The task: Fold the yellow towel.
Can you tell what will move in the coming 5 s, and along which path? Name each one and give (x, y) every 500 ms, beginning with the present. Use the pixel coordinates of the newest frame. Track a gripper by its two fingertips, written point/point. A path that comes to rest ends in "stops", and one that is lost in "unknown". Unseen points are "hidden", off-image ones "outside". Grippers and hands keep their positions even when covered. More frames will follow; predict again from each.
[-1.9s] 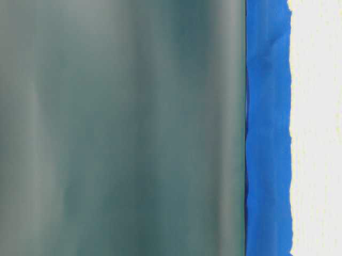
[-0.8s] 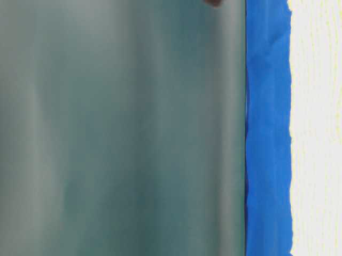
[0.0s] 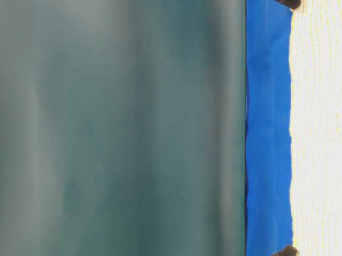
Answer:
yellow checked towel: (318, 128) (316, 128) (313, 129) (307, 130) (318, 129) (329, 128) (337, 127) stops
left gripper: (297, 251)/(290, 246) (295, 249)/(291, 246) (283, 255)/(280, 252) (262, 254)/(258, 252) outside outside outside outside outside outside outside
right gripper: (299, 5)/(294, 9) (294, 8)/(290, 12) (287, 8)/(283, 12) (272, 8)/(267, 12) outside outside outside outside outside outside outside

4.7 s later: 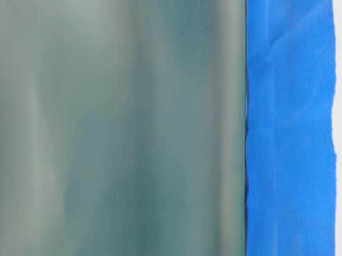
yellow checked towel: (339, 127) (336, 127) (334, 128) (320, 128) (300, 128) (281, 146) (281, 147) (278, 87) (277, 64) (275, 32) (294, 71)
left gripper: outside outside outside outside outside outside (250, 187)/(242, 182) (247, 60)/(237, 55) (249, 8)/(238, 3) (248, 0)/(238, 0) (304, 35)/(294, 29)
right gripper: outside outside outside outside (236, 7)/(231, 12) (221, 38)/(217, 42) (204, 79)/(199, 82) (194, 111)/(189, 114) (196, 104)/(191, 107) (199, 70)/(194, 73) (217, 106)/(212, 109)

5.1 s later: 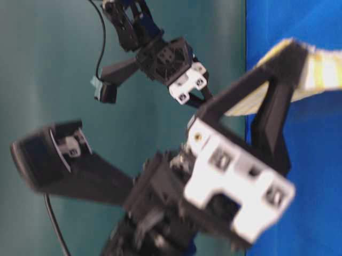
yellow checked towel: (298, 80) (303, 106) (305, 124) (306, 139) (306, 139) (306, 139) (306, 139) (305, 139) (305, 139) (297, 139) (298, 138)
left gripper: (306, 48)/(296, 42) (317, 94)/(307, 87) (299, 122)/(288, 114) (259, 136)/(247, 130) (229, 153)/(220, 147) (214, 161)/(207, 157) (235, 159)/(230, 156) (263, 162)/(259, 159) (271, 165)/(267, 161) (256, 167)/(253, 163) (262, 172)/(258, 169)
right gripper: (218, 110)/(214, 114) (229, 128)/(224, 132) (229, 137)/(224, 141) (222, 140)/(218, 144) (206, 102)/(200, 106) (204, 85)/(199, 89) (239, 99)/(234, 103) (270, 103)/(266, 107) (270, 103)/(267, 107) (256, 103)/(253, 106) (259, 98)/(255, 102)

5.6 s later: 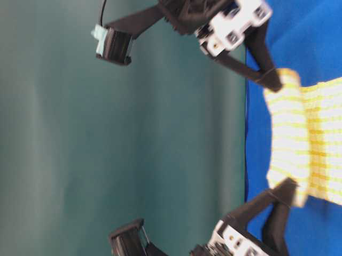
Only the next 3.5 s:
yellow checked towel: (307, 137) (325, 132) (325, 139) stops
left gripper: (296, 183)/(290, 179) (341, 202)/(340, 195) (341, 199)/(341, 192) outside outside outside outside outside
right gripper: (281, 86)/(276, 91) (331, 70)/(323, 77) (341, 74)/(341, 81) outside outside outside outside outside

